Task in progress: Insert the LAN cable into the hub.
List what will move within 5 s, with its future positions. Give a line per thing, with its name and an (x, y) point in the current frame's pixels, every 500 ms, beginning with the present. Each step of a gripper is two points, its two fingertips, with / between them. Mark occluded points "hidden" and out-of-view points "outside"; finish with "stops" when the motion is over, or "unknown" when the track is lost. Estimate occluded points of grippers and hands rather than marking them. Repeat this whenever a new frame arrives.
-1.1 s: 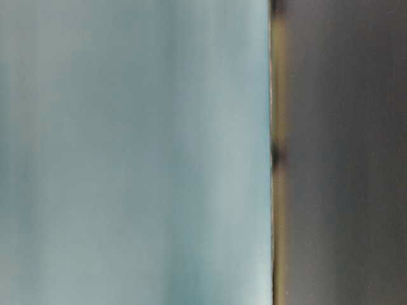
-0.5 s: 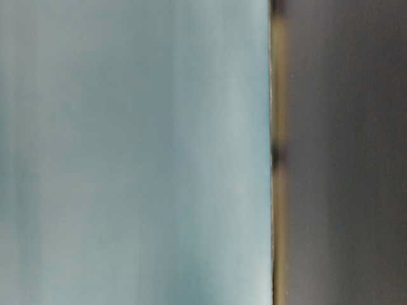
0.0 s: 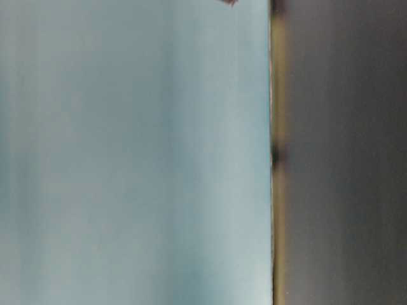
grey USB hub: hidden hidden hidden hidden hidden (323, 244) (334, 249) (337, 250) (337, 250) (336, 248) (331, 240)
left gripper: outside outside (405, 263)/(406, 298) (406, 265)/(406, 293) (394, 269)/(398, 291) (323, 265)/(348, 277) (318, 274)/(346, 284) (322, 278)/(350, 287) (322, 278)/(351, 288) (321, 272)/(348, 282) (316, 255)/(342, 263)
right gripper: outside outside outside outside outside (343, 36)/(373, 25) (382, 66)/(398, 49) (406, 82)/(406, 59) (406, 83)/(406, 65) (403, 84)/(406, 80) (381, 111)/(391, 114)

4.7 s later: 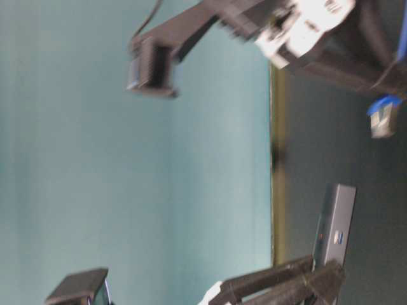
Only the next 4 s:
grey USB hub: (331, 243) (331, 239) (339, 239) (339, 236) (341, 233) (351, 227) (351, 224) (350, 228) (349, 234)
blue LAN cable: (392, 88) (369, 103) (365, 107) (372, 105) (379, 105) (387, 112) (388, 115) (382, 109) (373, 100)
left gripper: (316, 260)/(342, 268) (316, 252)/(342, 259) (326, 252)/(351, 259) (326, 246)/(351, 253) (329, 239)/(354, 247) (339, 228)/(363, 237) (339, 224)/(365, 232) (339, 229)/(364, 237) (338, 236)/(362, 245)
right gripper: (396, 91)/(406, 93) (370, 126)/(380, 129) (362, 132)/(373, 135) (369, 128)/(379, 131) (378, 123)/(388, 127) (390, 118)/(400, 122) (389, 126)/(400, 130) (381, 133)/(392, 137) (372, 140)/(383, 145)

